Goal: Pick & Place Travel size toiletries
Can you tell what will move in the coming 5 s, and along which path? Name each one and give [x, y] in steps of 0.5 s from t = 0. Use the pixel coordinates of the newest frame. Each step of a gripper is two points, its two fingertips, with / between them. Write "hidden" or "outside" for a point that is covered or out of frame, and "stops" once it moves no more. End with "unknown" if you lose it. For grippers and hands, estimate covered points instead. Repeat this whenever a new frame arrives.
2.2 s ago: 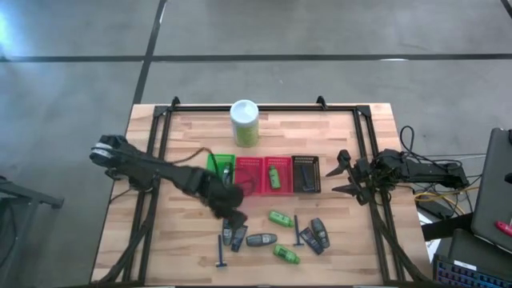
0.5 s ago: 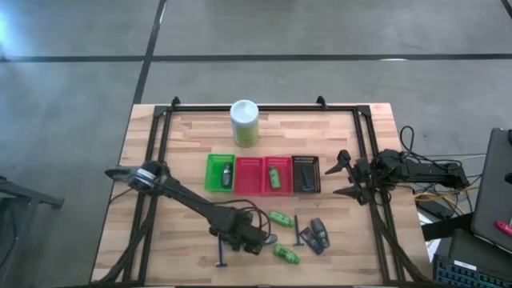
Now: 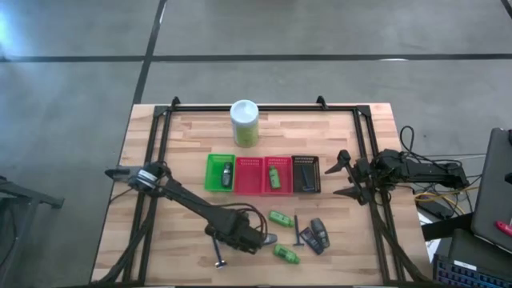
robot's left gripper: [229, 239]/[241, 245] [232, 238]/[243, 244] [230, 239]/[239, 247] [230, 240]/[238, 249] [233, 238]/[238, 245] [235, 224]/[241, 230] [249, 186]/[256, 190] [246, 178]/[252, 180] [244, 177]/[255, 180] [236, 180]/[248, 184] [226, 205]/[237, 211]

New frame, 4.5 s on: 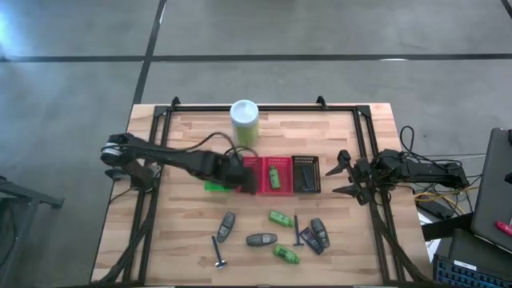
robot's left gripper: [236, 180]/[248, 184] [226, 205]/[237, 211] [225, 206]/[236, 212] [210, 230]/[223, 232] [208, 251]/[222, 252] [220, 239]/[233, 240] [222, 218]/[234, 222] stops
robot's right gripper: [332, 191]/[325, 176] [332, 190]/[326, 177] [331, 189]/[326, 177] [332, 190]/[326, 176] [332, 191]/[325, 175] [333, 193]/[324, 174] [333, 192]/[325, 175] [332, 191]/[325, 176] [331, 190]/[326, 175] [331, 159]/[325, 156] [321, 171]/[318, 173]

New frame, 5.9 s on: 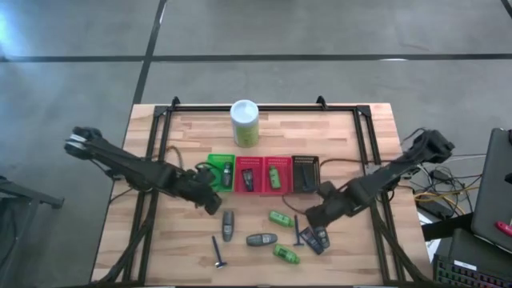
gray travel bottle: [320, 233] [320, 233] [320, 233] [320, 233] [315, 228] [297, 199] [277, 163] [262, 157] [247, 152] [244, 150] [243, 150]
robot's left gripper: [213, 189]/[222, 198] [207, 183]/[215, 191] [206, 183]/[214, 191] [206, 182]/[214, 190] [207, 182]/[214, 190] [221, 178]/[226, 187] [233, 154]/[239, 171] [240, 149]/[249, 164] [241, 146]/[250, 159] [242, 147]/[248, 156] [239, 147]/[244, 155]
robot's right gripper: [314, 217]/[330, 210] [307, 233]/[322, 225] [311, 233]/[325, 226] [310, 233]/[320, 227] [310, 232]/[318, 227] [293, 183]/[299, 184] [273, 145]/[276, 149] [257, 137]/[261, 139] [245, 140]/[248, 142] [244, 141]/[248, 144] [251, 144]/[259, 146]

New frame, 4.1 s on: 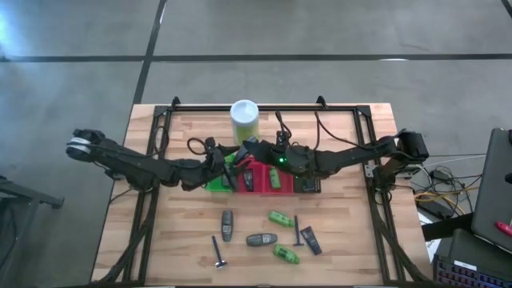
gray travel bottle: [227, 226] [227, 226] [227, 226] [227, 226] [227, 226] [227, 226] [227, 226] [227, 226] [227, 226] [227, 226] [224, 215]
gray travel bottle: [244, 150] [244, 150] [240, 151] [221, 160] [214, 170] stops
robot's left gripper: [241, 146]/[250, 159] [242, 146]/[247, 154] [237, 146]/[242, 154] [213, 159]/[220, 162] [210, 171]/[218, 174] [211, 176]/[221, 180] [213, 192]/[221, 199] [214, 211]/[224, 214] [216, 214]/[228, 218] [220, 217]/[232, 221] [222, 217]/[233, 221]
robot's right gripper: [244, 141]/[248, 143] [244, 142]/[248, 144] [257, 143]/[266, 145] [278, 134]/[290, 138] [279, 136]/[291, 140] [278, 137]/[291, 141] [279, 142]/[292, 144] [292, 145]/[307, 145] [302, 145]/[318, 141] [309, 144]/[324, 139] [310, 144]/[325, 140]

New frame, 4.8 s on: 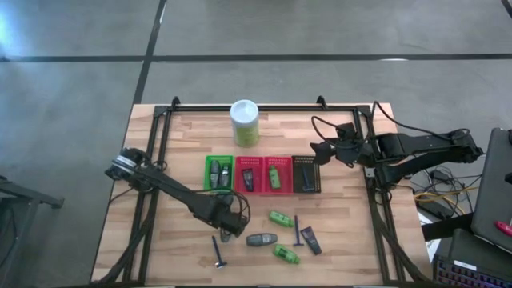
gray travel bottle: [226, 226] [220, 199] [213, 171] stops
robot's left gripper: [222, 217]/[233, 221] [221, 214]/[231, 218] [207, 164]/[218, 167] [218, 161]/[228, 165] [216, 161]/[228, 165] [235, 179]/[242, 192] [241, 198]/[242, 215] [249, 215]/[249, 232] [259, 224]/[259, 242] [261, 233]/[261, 250] [259, 232]/[260, 249]
robot's right gripper: [311, 144]/[326, 140] [310, 143]/[325, 139] [311, 140]/[326, 136] [311, 140]/[326, 136] [311, 140]/[326, 136] [311, 140]/[326, 137] [308, 154]/[322, 150] [311, 163]/[325, 158] [315, 167]/[328, 159] [322, 166]/[335, 157] [323, 167]/[335, 158]

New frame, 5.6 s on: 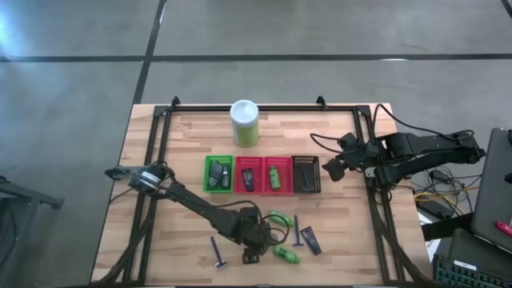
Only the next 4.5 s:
gray travel bottle: [262, 239] [265, 235] [242, 201] [225, 173] [224, 170] [224, 172] stops
robot's left gripper: [258, 231]/[259, 247] [261, 229]/[261, 242] [244, 201]/[251, 212] [223, 172]/[234, 174] [217, 176]/[227, 177] [217, 173]/[228, 175] [222, 173]/[234, 177] [212, 241]/[205, 257] [221, 235]/[212, 249] [221, 230]/[213, 244]
robot's right gripper: [323, 167]/[335, 158] [323, 167]/[335, 158] [323, 166]/[336, 157] [322, 163]/[336, 154] [322, 162]/[336, 154] [322, 161]/[336, 153] [322, 161]/[336, 153] [322, 161]/[336, 153] [322, 164]/[336, 157] [317, 184]/[329, 175]

